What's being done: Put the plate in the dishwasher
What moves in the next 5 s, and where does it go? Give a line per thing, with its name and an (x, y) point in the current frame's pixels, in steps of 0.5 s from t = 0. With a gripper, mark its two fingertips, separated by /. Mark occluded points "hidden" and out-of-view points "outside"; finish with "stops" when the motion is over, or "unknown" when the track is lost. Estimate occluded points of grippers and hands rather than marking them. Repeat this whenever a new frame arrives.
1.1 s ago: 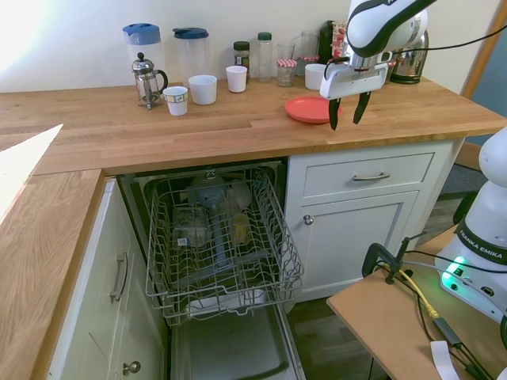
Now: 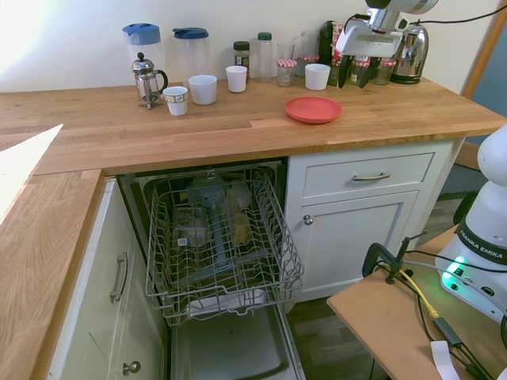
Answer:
red plate: (313, 109) (313, 109) (313, 109) (312, 110) (311, 110) (309, 111) (308, 106) (280, 90) (245, 113) (223, 165) (208, 209)
robot gripper: (341, 88)/(360, 88) (331, 97)/(349, 99) (323, 103)/(340, 106) (322, 106)/(338, 106) (325, 108)/(336, 107) (327, 110)/(330, 109) (326, 101)/(330, 100) (299, 78)/(302, 76) (258, 96)/(260, 93) (220, 150)/(222, 146) (193, 197)/(195, 192)

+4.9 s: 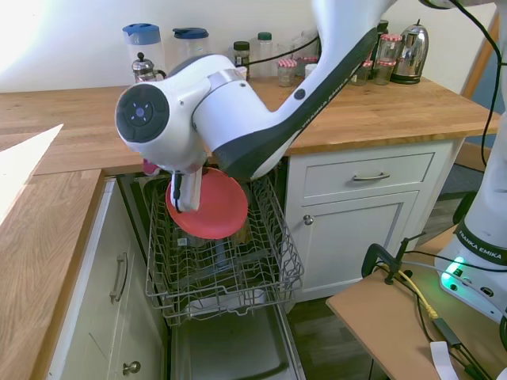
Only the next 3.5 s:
red plate: (207, 203) (210, 227) (213, 252) (215, 262) stops
robot gripper: (193, 190)/(194, 185) (195, 217)/(197, 212) (198, 244)/(199, 238) (199, 258)/(202, 245) (198, 263)/(204, 238) (191, 259)/(200, 231) (184, 233)/(194, 203) (181, 211)/(192, 180)

